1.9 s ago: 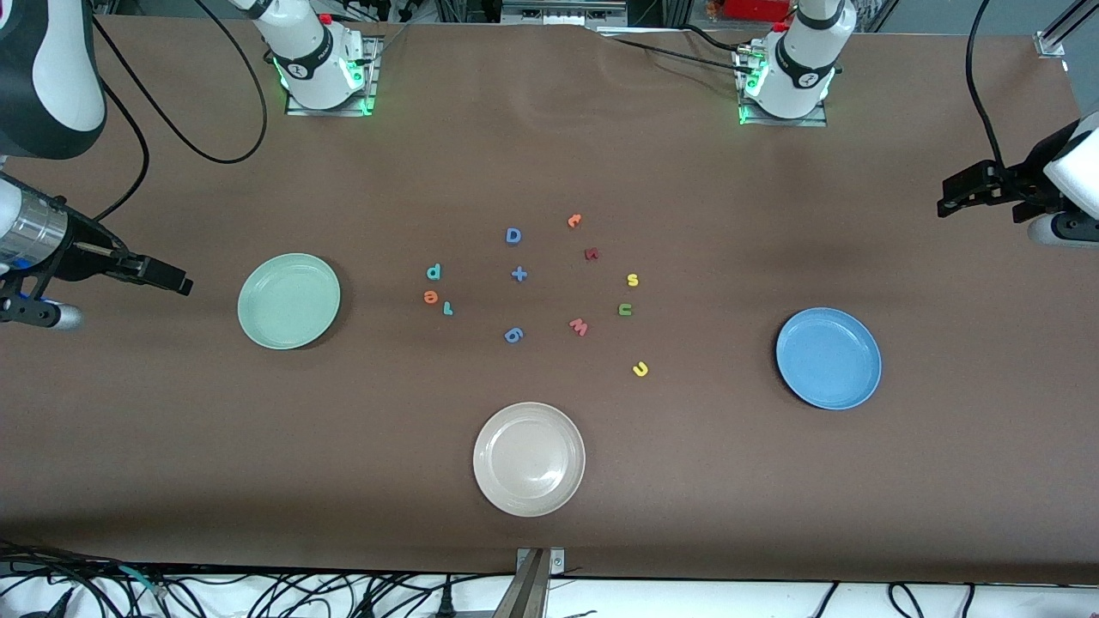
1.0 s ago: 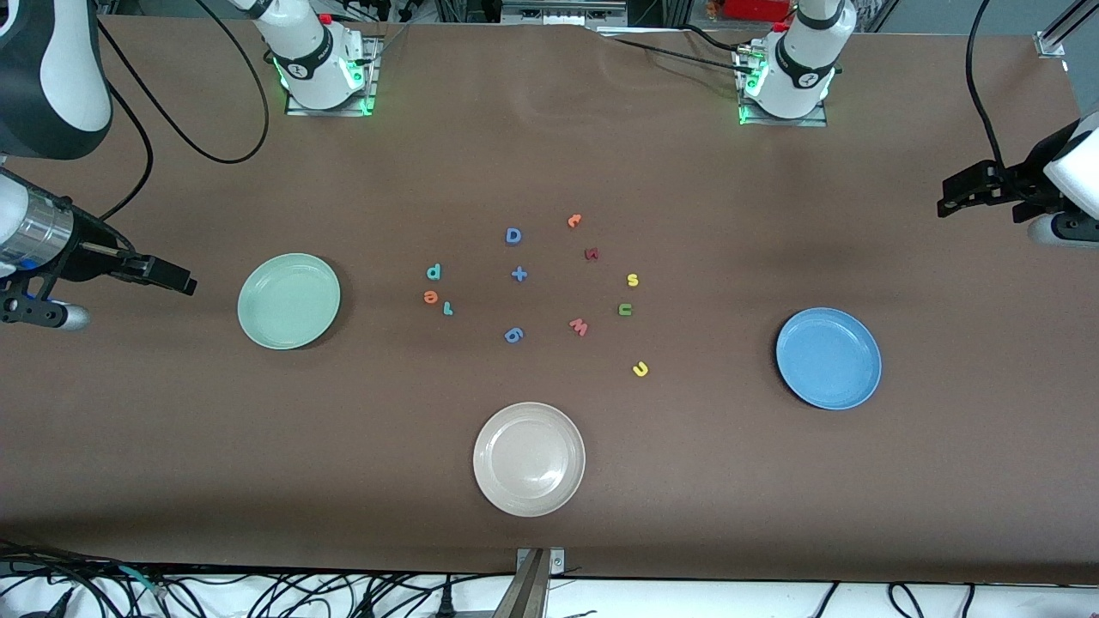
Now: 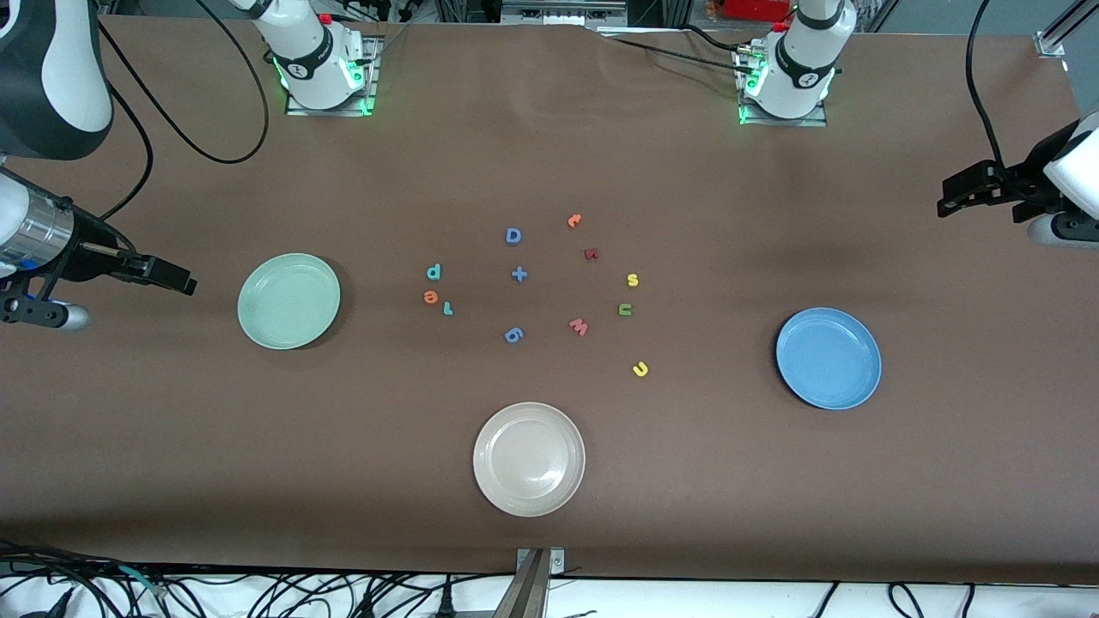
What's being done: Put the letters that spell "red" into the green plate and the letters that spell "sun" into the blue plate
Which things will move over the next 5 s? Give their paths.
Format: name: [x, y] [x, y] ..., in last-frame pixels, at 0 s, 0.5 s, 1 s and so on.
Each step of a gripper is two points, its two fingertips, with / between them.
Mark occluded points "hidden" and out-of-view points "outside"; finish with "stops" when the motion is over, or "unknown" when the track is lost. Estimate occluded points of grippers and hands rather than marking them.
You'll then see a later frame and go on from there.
robot's left gripper: [942, 209]/[1011, 215] [941, 209]/[1011, 215] [941, 210]/[1011, 215] [941, 210]/[1011, 215] [941, 210]/[1011, 215] [941, 210]/[1011, 215] [941, 210]/[1011, 215] [940, 210]/[1010, 216] [939, 211]/[1008, 217] [941, 213]/[1010, 218] [933, 257]/[999, 261]
robot's right gripper: [137, 277]/[192, 289] [137, 277]/[192, 289] [137, 277]/[192, 289] [138, 276]/[193, 288] [138, 276]/[193, 288] [139, 276]/[194, 288] [140, 277]/[195, 288] [141, 276]/[196, 287] [141, 275]/[196, 287] [191, 272]/[244, 289] [316, 261]/[363, 288]

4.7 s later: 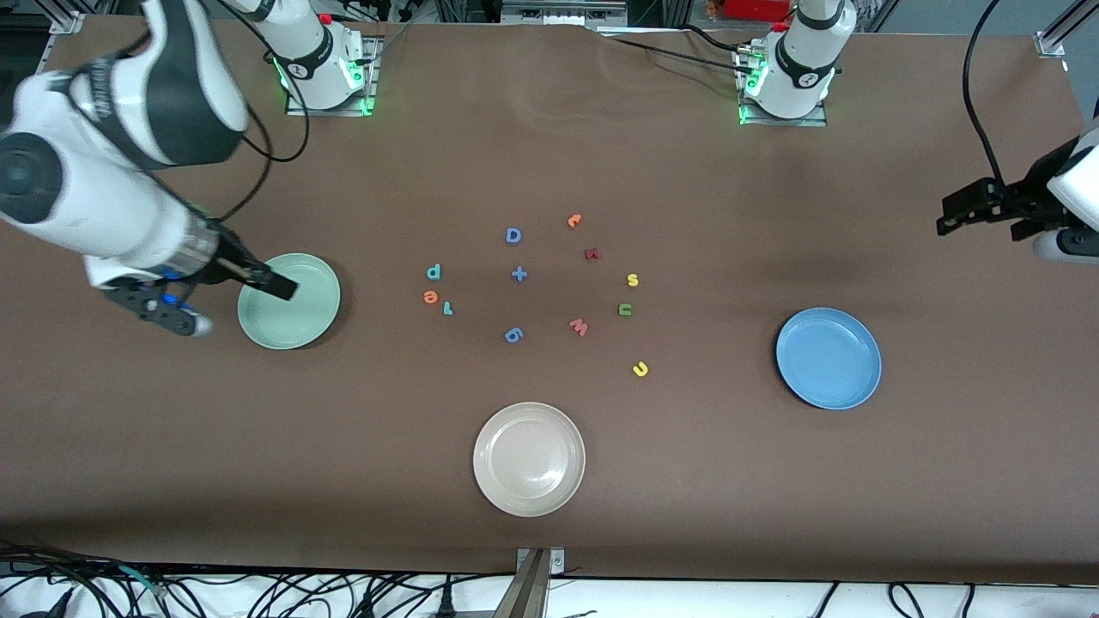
robot's left gripper: [941, 227]/[1010, 233] [919, 293]/[979, 295] [804, 332]/[854, 337] [664, 360]/[710, 351] [625, 376]/[666, 362] [616, 377]/[657, 363] [615, 373]/[647, 363] [626, 373]/[638, 369] [689, 368]/[701, 364] [792, 366]/[806, 364] [813, 362]/[841, 361]
robot's right gripper: [241, 265]/[291, 290] [354, 267]/[399, 294] [400, 265]/[439, 288] [411, 254]/[451, 265] [405, 259]/[446, 261] [412, 265]/[445, 267] [421, 269]/[446, 271] [421, 270]/[446, 271] [424, 274]/[446, 275] [429, 276]/[441, 276] [402, 278]/[415, 280]

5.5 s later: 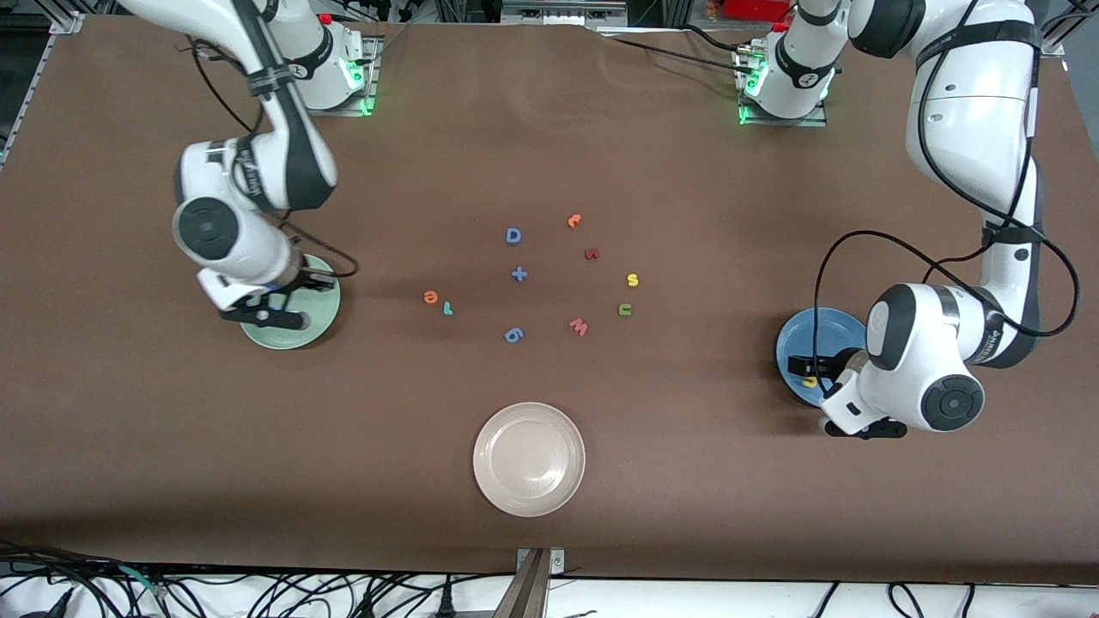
robot's left gripper: [796, 360]/[844, 361] [779, 358]/[826, 361] [700, 353]/[746, 352] [628, 324]/[672, 317] [606, 313]/[648, 307] [603, 307]/[641, 304] [612, 309]/[632, 307] [617, 311]/[629, 309] [649, 320]/[663, 318] [752, 333]/[766, 332] [839, 341]/[853, 341]
robot's right gripper: [307, 284]/[321, 286] [246, 271]/[260, 272] [263, 275]/[277, 276] [257, 278]/[290, 281] [323, 277]/[357, 289] [374, 274]/[401, 297] [413, 289]/[435, 316] [416, 290]/[436, 316] [421, 292]/[435, 312] stops

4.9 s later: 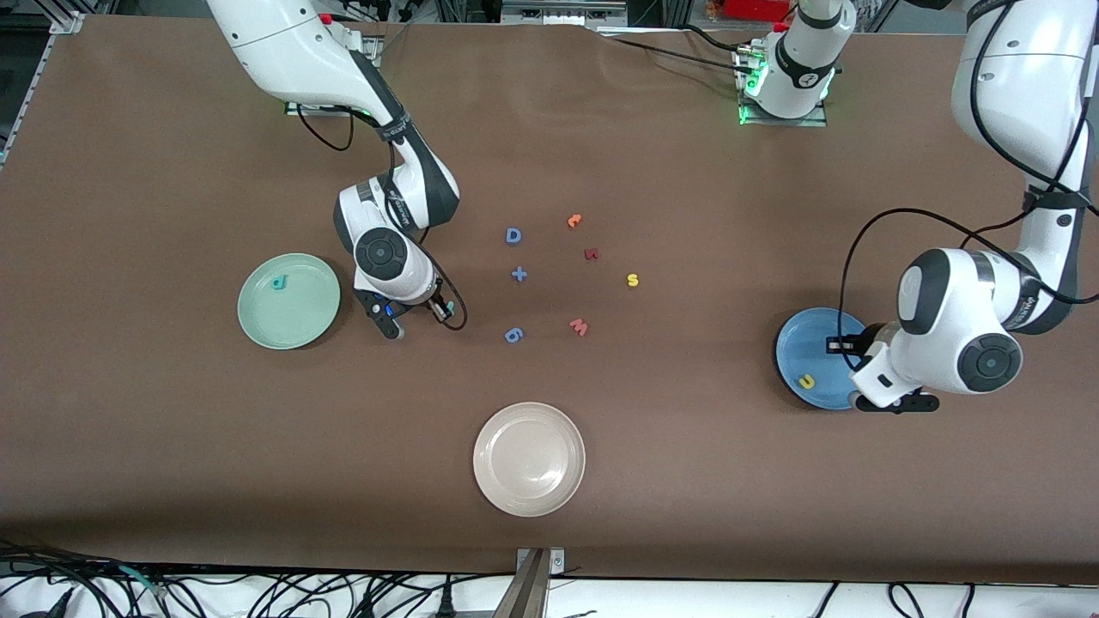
robot's left gripper: [835, 341]/[849, 341] [824, 341]/[862, 341] [752, 335]/[799, 336] [682, 311]/[726, 309] [623, 280]/[665, 272] [616, 278]/[657, 270] [618, 281]/[650, 274] [628, 281]/[638, 279] [663, 296]/[674, 294] [780, 332]/[792, 330] [823, 335]/[837, 333]
robot's right gripper: [428, 288]/[442, 308] [432, 293]/[440, 303] [429, 290]/[437, 300] [387, 281]/[396, 292] [301, 282]/[313, 291] [291, 283]/[302, 290] [284, 279]/[310, 296] [320, 284]/[363, 300] [384, 290]/[430, 297] [415, 298]/[459, 304] [428, 301]/[467, 307]

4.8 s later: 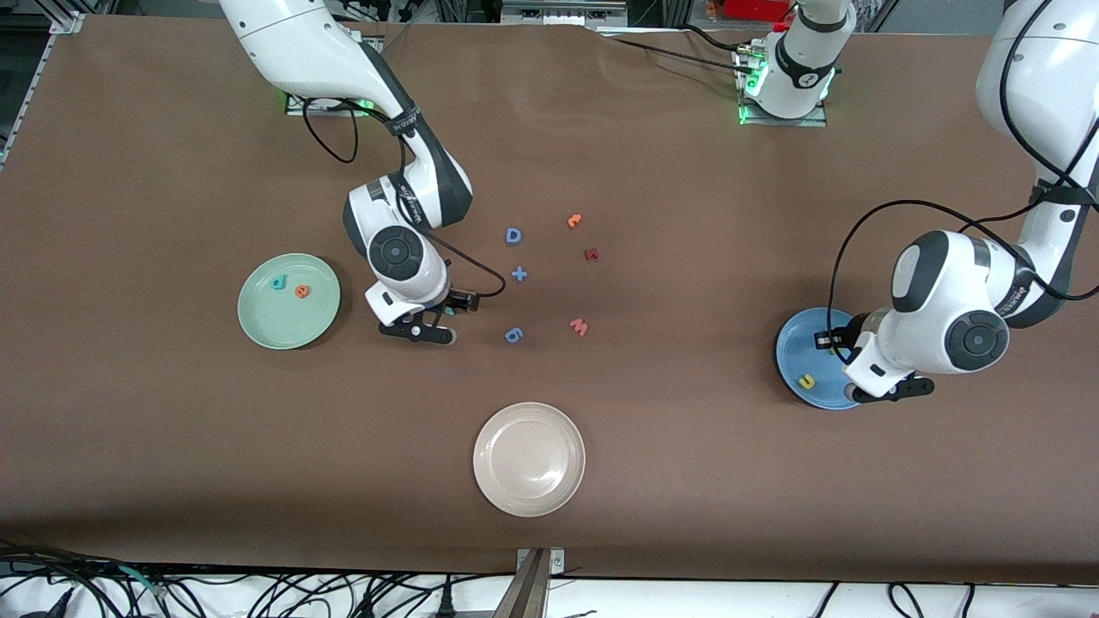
robot's left gripper: [824, 336]/[835, 334] [826, 338]/[860, 333] [850, 342]/[899, 337] [916, 321]/[970, 322] [953, 279]/[1016, 281] [968, 214]/[1043, 215] [956, 205]/[1030, 208] [951, 213]/[1023, 215] [952, 214]/[1024, 216] [949, 214]/[1021, 216] [935, 222]/[1005, 226]
robot's right gripper: [423, 299]/[465, 306] [432, 305]/[464, 310] [437, 306]/[460, 310] [441, 307]/[456, 310] [444, 309]/[452, 310] [411, 312]/[419, 314] [327, 298]/[336, 301] [304, 296]/[312, 299] [313, 298]/[321, 300] [310, 296]/[333, 303] [264, 284]/[311, 301]

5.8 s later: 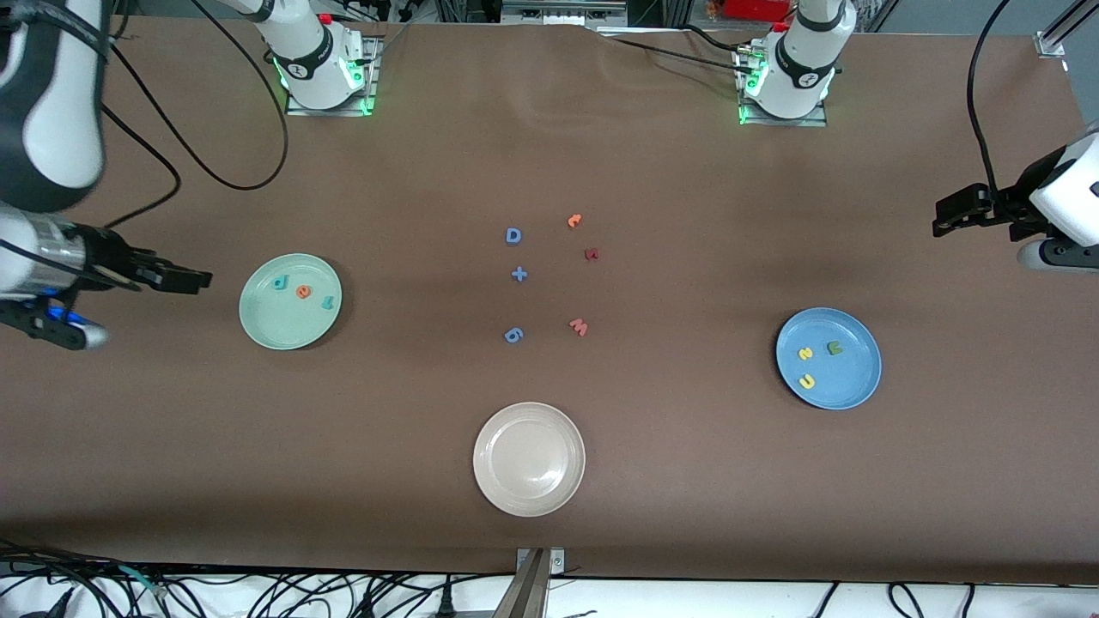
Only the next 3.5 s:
robot's right gripper: [156, 257]/[207, 278] [152, 243]/[205, 262] [149, 242]/[205, 261] [141, 251]/[197, 266] [125, 260]/[182, 273] stops

